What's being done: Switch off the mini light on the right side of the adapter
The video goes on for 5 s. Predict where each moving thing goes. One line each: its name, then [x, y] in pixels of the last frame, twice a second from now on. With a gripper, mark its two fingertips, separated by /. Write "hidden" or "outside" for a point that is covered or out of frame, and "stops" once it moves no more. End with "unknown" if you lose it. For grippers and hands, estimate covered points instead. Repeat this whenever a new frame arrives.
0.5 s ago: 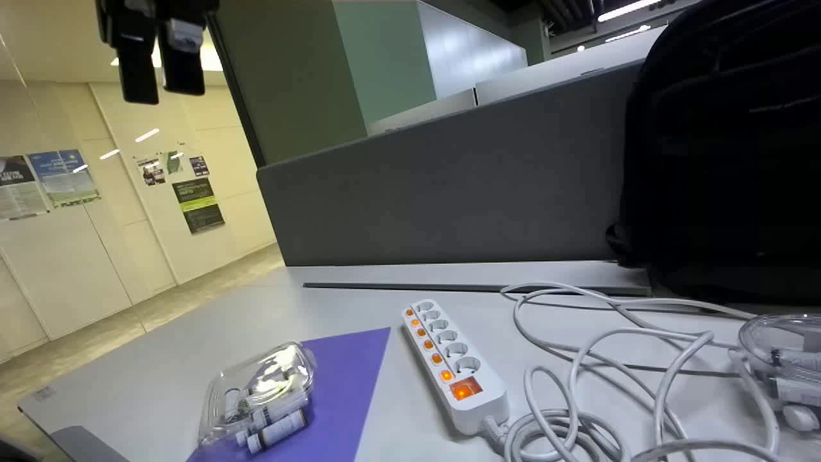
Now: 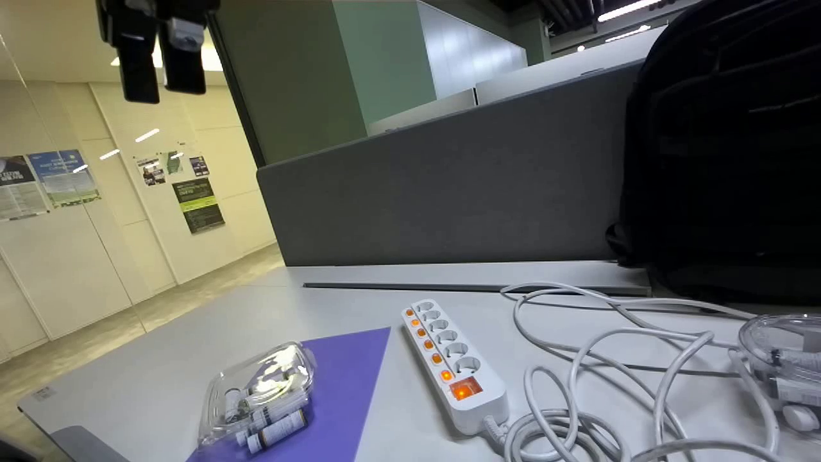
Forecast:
gripper: [189, 92]/[146, 101] [189, 91]/[146, 101] [224, 107]/[177, 115] [356, 173]/[304, 175] [397, 253]/[363, 247] [409, 314]/[402, 311] [412, 324]/[412, 324] [431, 328]/[431, 327] [447, 358]/[446, 358] [453, 367]/[452, 367] [453, 371]/[452, 370]

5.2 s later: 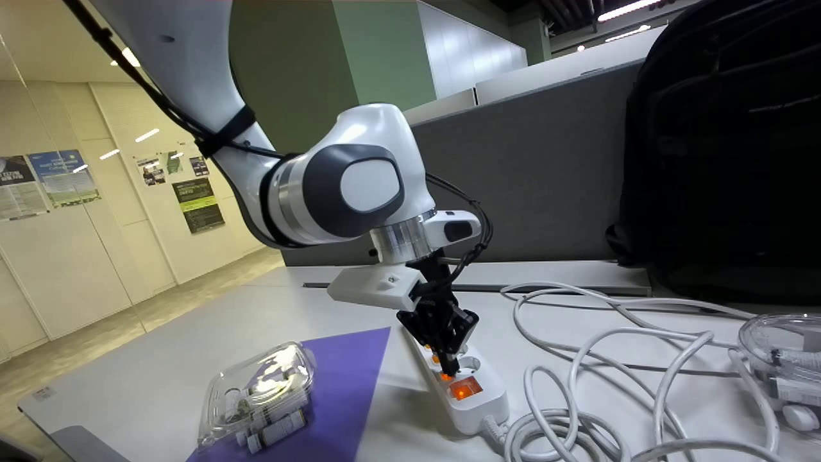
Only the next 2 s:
white power strip: [454, 366] [454, 364] [454, 363] [450, 364] [432, 364]
gripper: [453, 371]/[452, 370] [456, 369]/[455, 368] [455, 369]/[455, 369] [452, 370]/[451, 370] [420, 371]/[419, 370]

